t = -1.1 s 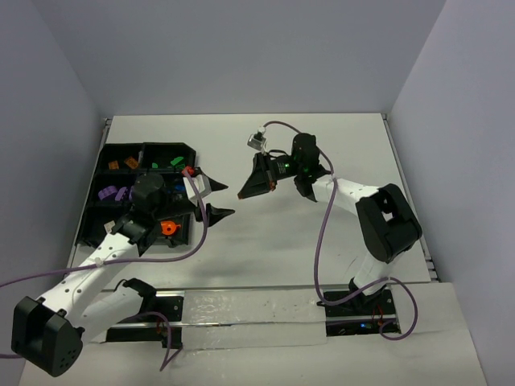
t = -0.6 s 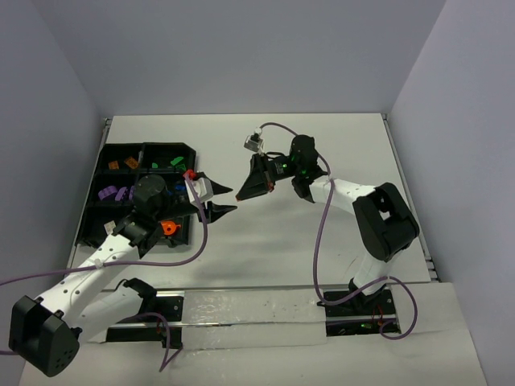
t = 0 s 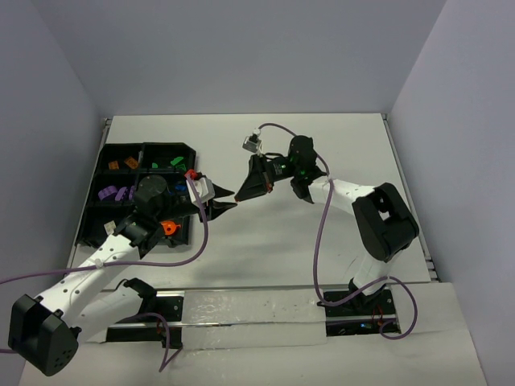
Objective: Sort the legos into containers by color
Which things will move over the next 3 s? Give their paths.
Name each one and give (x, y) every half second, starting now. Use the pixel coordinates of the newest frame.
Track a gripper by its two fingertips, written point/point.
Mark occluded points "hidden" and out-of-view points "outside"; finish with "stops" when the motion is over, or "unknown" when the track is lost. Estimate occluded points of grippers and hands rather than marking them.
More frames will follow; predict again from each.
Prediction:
small orange lego piece: (237, 201) (235, 200) (220, 202) (208, 203) hidden (153, 233) (153, 233)
robot's left gripper: (235, 193)/(238, 203) (235, 193)/(238, 201) (235, 198)/(236, 200) (205, 200)/(206, 202) (154, 205)/(155, 206) (147, 210)/(160, 216) (146, 170)/(169, 176)
robot's right gripper: (235, 198)/(235, 199) (234, 199)/(233, 200) (234, 198)/(233, 199) (252, 180)/(252, 187) (269, 185)/(286, 181) (277, 185)/(297, 178) (287, 176)/(309, 169)

